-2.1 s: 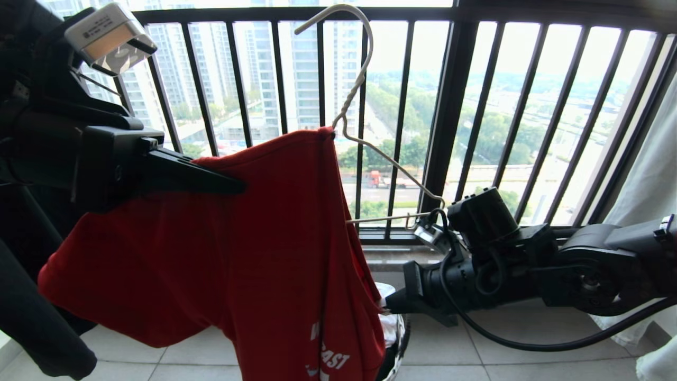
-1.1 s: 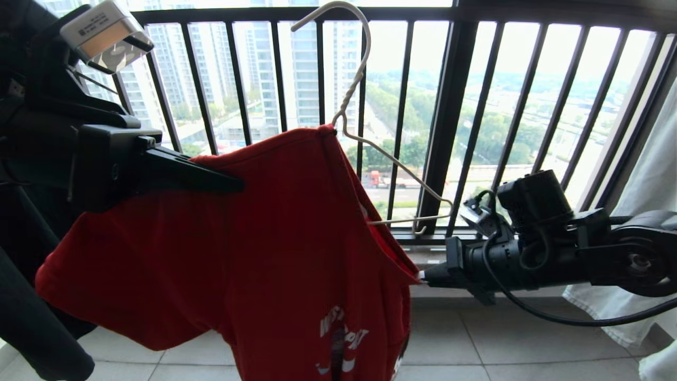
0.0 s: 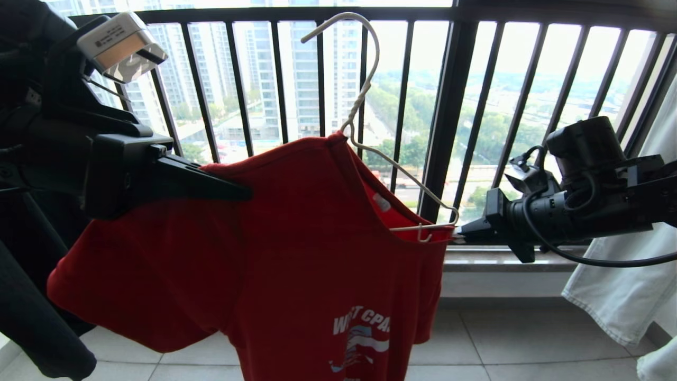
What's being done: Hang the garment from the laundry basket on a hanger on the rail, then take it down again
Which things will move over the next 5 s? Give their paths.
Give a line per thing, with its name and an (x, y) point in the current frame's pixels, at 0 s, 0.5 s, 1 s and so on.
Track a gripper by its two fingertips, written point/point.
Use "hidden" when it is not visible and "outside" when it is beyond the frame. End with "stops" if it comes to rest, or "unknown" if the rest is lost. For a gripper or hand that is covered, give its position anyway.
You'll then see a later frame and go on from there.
red T-shirt: (275, 269) (271, 272) (267, 275) (266, 277) (271, 277) (265, 275) (260, 273) (259, 272) (257, 268) (254, 261) (251, 254)
white wire hanger: (329, 167) (335, 172) (340, 177) (345, 181) (344, 180) (339, 176) (333, 173) (330, 171) (327, 164) (323, 151) (319, 138)
robot's left gripper: (248, 186)/(248, 188) (253, 190)/(253, 192) (262, 196)/(262, 198) (272, 194)/(272, 196) (272, 194)/(273, 196) (268, 191)/(269, 193) (262, 185)/(263, 187) (260, 181)/(260, 182) (252, 175)/(253, 177) (250, 155)/(251, 155) (249, 148)/(249, 149)
robot's right gripper: (455, 234)/(455, 235) (470, 229)/(470, 230) (478, 212)/(478, 213) (473, 204)/(474, 205) (473, 259)/(474, 259) (415, 282)/(438, 302) (385, 280)/(418, 308) (377, 279)/(415, 309) (401, 257)/(437, 292) (404, 248)/(438, 285) (386, 243)/(418, 281)

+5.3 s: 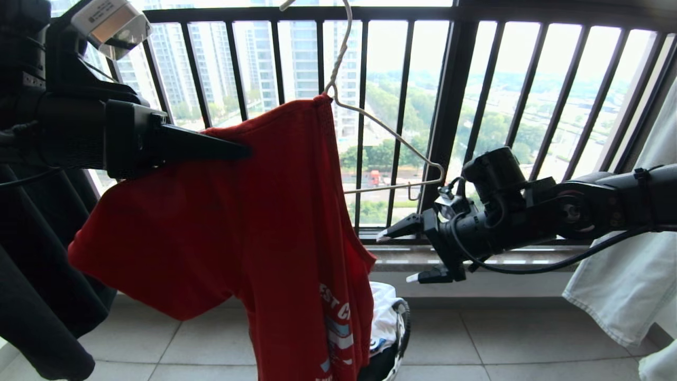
red T-shirt: (250, 250) (250, 250) (250, 249) (251, 247) (258, 249) (274, 252) (290, 254) (306, 260) (307, 254) (304, 242) (306, 240)
white wire hanger: (317, 131) (317, 131) (317, 131) (318, 127) (319, 129) (323, 133) (328, 137) (343, 146) (345, 133) (348, 115) (350, 111)
robot's left gripper: (248, 148)/(248, 148) (246, 147)/(247, 147) (246, 145)/(247, 145) (246, 143)/(247, 143) (248, 144)/(248, 144) (249, 145)/(249, 145) (256, 152)/(256, 152) (270, 165)/(271, 166) (270, 153)/(271, 154) (270, 126)/(271, 125) (271, 128)/(272, 127)
robot's right gripper: (378, 239)/(409, 278) (366, 248)/(397, 286) (347, 268)/(382, 304) (350, 275)/(383, 305) (387, 286)/(393, 290) (417, 274)/(418, 274) (440, 229)/(440, 229) (454, 212)/(455, 213) (455, 225)/(455, 226) (443, 235)/(444, 236) (436, 228)/(437, 229)

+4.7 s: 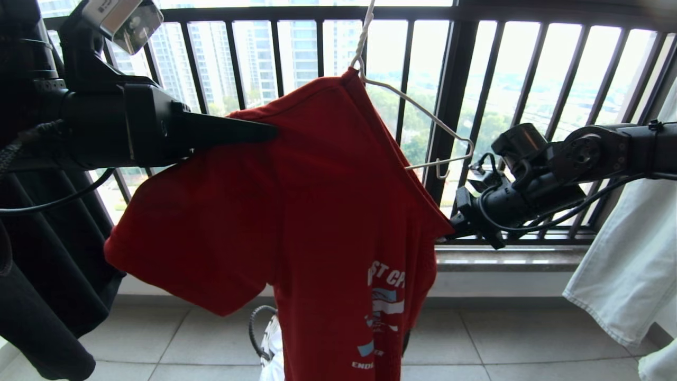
red T-shirt: (303, 237) (308, 241) (328, 251) (345, 261) (361, 273) (368, 278) (373, 284) (381, 283) (388, 280) (397, 281) (411, 280)
white wire hanger: (349, 108) (351, 112) (359, 127) (367, 144) (375, 162) (375, 172) (388, 183) (399, 182) (405, 177) (415, 182) (426, 181)
robot's left gripper: (270, 126)/(271, 125) (275, 132)/(275, 131) (291, 148)/(292, 147) (310, 169)/(311, 170) (319, 181)/(320, 181) (321, 186)/(323, 187) (336, 199)/(338, 200) (350, 211)/(352, 212) (359, 196)/(361, 197) (369, 201)/(372, 203) (376, 204)/(379, 206)
robot's right gripper: (437, 236)/(438, 237) (444, 219)/(444, 219) (461, 204)/(462, 204) (469, 194)/(470, 195) (475, 181)/(475, 182) (470, 175)/(471, 176) (446, 171)/(447, 172) (444, 169)/(445, 169) (436, 171)/(437, 171) (444, 165)/(445, 164) (483, 158)/(484, 157)

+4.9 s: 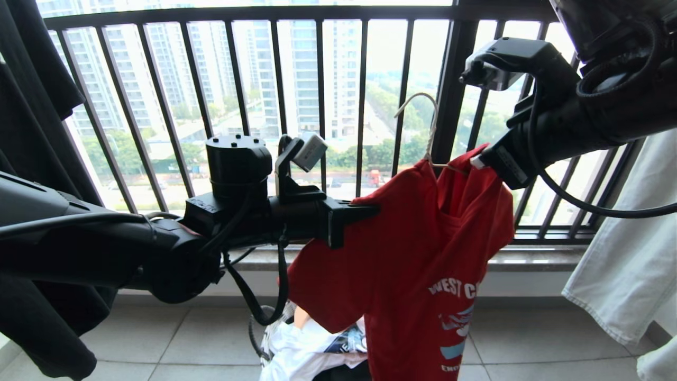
red T-shirt: (409, 280) (422, 285) (431, 284) (432, 276) (430, 266) (426, 262) (416, 248) (410, 243) (413, 261) (416, 278) (410, 290)
white wire hanger: (425, 181) (438, 190) (450, 189) (452, 178) (450, 164) (443, 157) (428, 137) (423, 130) (430, 153) (436, 175) (426, 188)
robot's left gripper: (376, 204)/(379, 206) (384, 212)/(387, 213) (405, 217)/(408, 219) (408, 220)/(411, 222) (409, 201)/(412, 203) (407, 191)/(411, 193) (390, 169)/(393, 169) (380, 156)/(383, 156) (381, 176)/(383, 176) (369, 204)/(370, 205) (352, 214)/(352, 215)
robot's right gripper: (478, 160)/(479, 159) (502, 153)/(503, 151) (498, 147)/(499, 146) (474, 140)/(475, 139) (461, 140)/(462, 139) (447, 149)/(463, 126) (468, 159)/(502, 109) (536, 137)/(538, 134) (556, 137)/(557, 136) (560, 181)/(578, 137) (518, 203)/(527, 142)

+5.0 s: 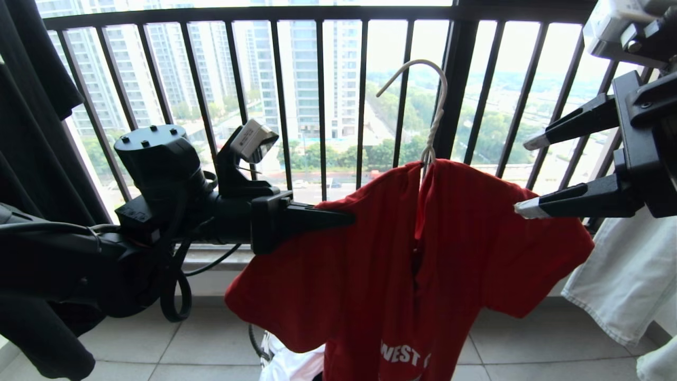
red T-shirt: (410, 290) (406, 287) (408, 286) (420, 287) (431, 287) (439, 291) (435, 301) (405, 288) (414, 262) (467, 251) (515, 249)
white wire hanger: (426, 188) (425, 181) (428, 175) (430, 177) (433, 178) (431, 187) (413, 206) (399, 186) (419, 145) (478, 120) (548, 113)
robot's left gripper: (352, 214)/(352, 215) (345, 211)/(345, 212) (339, 207)/(338, 208) (330, 196)/(329, 198) (332, 193)/(332, 195) (333, 188)/(331, 197) (319, 168)/(312, 186) (284, 123)/(278, 128) (261, 109)/(258, 106) (216, 136)/(215, 136) (218, 140)/(218, 139)
robot's right gripper: (518, 203)/(527, 142) (463, 202)/(471, 144) (441, 209)/(444, 166) (439, 198)/(439, 187) (451, 188)/(452, 177) (453, 189)/(452, 179) (425, 203)/(424, 199) (409, 179)/(408, 177) (429, 145)/(429, 143) (482, 119)/(484, 118) (552, 105)/(555, 104)

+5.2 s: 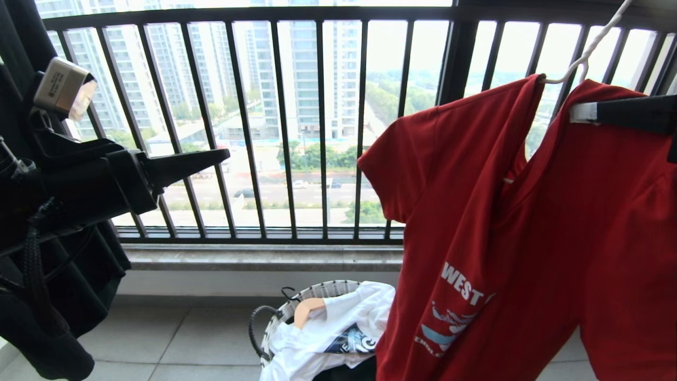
red T-shirt: (534, 249) (545, 247) (556, 245) (566, 243) (565, 245) (565, 251) (569, 262) (572, 270) (573, 270) (569, 274) (561, 280)
white wire hanger: (577, 111) (608, 114) (639, 116) (669, 119) (671, 122) (674, 135) (674, 184) (675, 223) (675, 228) (674, 234) (672, 241)
robot's left gripper: (226, 151)/(227, 151) (243, 160)/(244, 161) (217, 151)/(219, 152) (207, 139)/(209, 140) (201, 133)/(203, 134) (191, 125)/(193, 126) (167, 120)/(169, 121) (131, 114)/(133, 115) (87, 93)/(89, 94) (67, 80)/(70, 81) (71, 78)/(74, 79)
robot's right gripper: (573, 110)/(576, 110) (619, 112)/(622, 112) (670, 120)/(673, 119) outside outside outside outside outside outside outside outside

